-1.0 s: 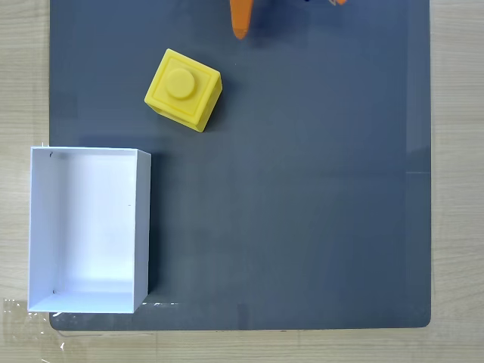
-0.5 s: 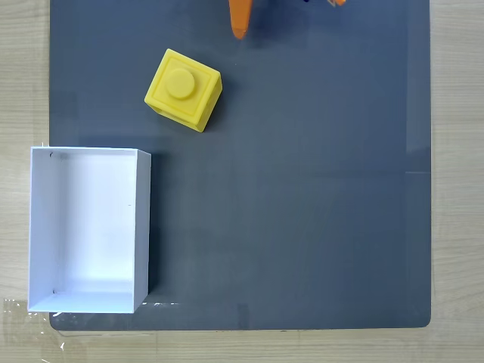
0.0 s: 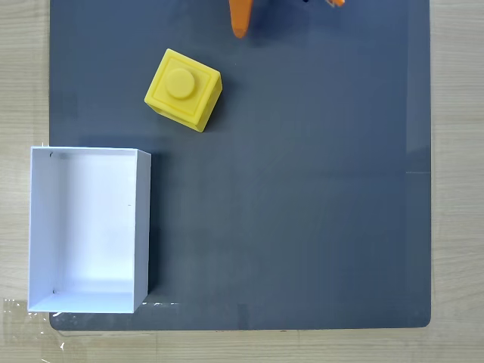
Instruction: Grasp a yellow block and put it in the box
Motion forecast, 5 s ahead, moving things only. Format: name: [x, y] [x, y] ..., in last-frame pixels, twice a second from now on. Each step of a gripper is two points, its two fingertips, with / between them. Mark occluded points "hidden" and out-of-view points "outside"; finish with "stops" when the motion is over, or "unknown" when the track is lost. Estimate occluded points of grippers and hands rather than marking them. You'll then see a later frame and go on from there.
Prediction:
yellow block: [185, 91] [185, 91] [185, 91] [185, 91] [185, 91] [185, 91] [185, 90] [189, 86] [188, 150] [60, 249] [58, 259]
gripper: [250, 37]/[250, 37] [250, 82]/[250, 81] [217, 65]/[219, 55] [196, 55]/outside [213, 57]/outside [222, 54]/outside [206, 64]/outside [208, 65]/[214, 22] [239, 115]/[239, 67] [52, 219]/[85, 177] [82, 238]/[100, 200]

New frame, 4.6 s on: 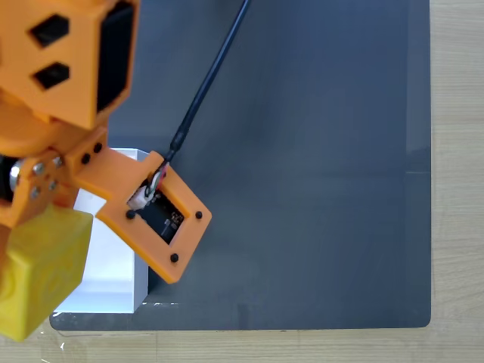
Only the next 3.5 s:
yellow block: [35, 268] [64, 256] [88, 243] [98, 235] stops
gripper: [49, 230]/[79, 189] [88, 237]/[104, 200] [111, 212]/[121, 171] [96, 211]/[114, 146] [76, 150]/[105, 105] [239, 35]/[238, 33] [250, 37]/[250, 35] [250, 44]/[249, 43]

